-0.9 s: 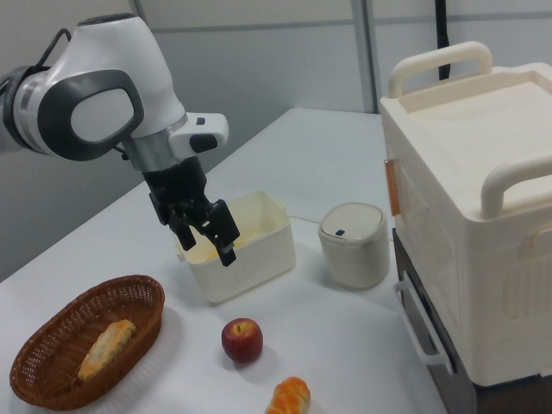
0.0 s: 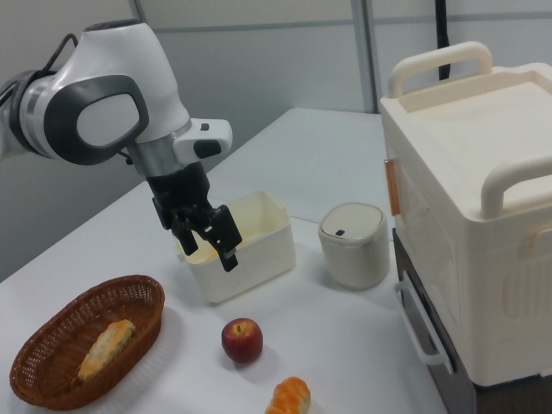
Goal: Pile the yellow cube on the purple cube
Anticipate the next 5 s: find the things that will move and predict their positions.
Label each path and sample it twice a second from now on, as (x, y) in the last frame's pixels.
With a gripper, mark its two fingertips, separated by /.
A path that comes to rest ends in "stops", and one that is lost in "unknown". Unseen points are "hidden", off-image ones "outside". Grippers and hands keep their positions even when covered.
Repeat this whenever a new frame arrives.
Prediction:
gripper: (231, 268)/(195, 253) (245, 273)/(203, 261) (271, 302)/(221, 290) (297, 378)/(236, 366) outside outside outside outside outside outside outside

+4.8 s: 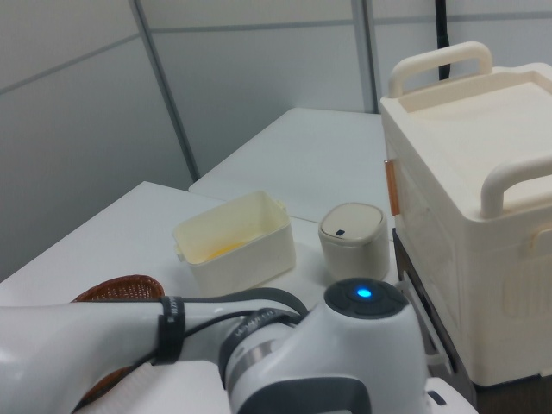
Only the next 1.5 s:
gripper: outside outside outside (354, 363)/(301, 348)

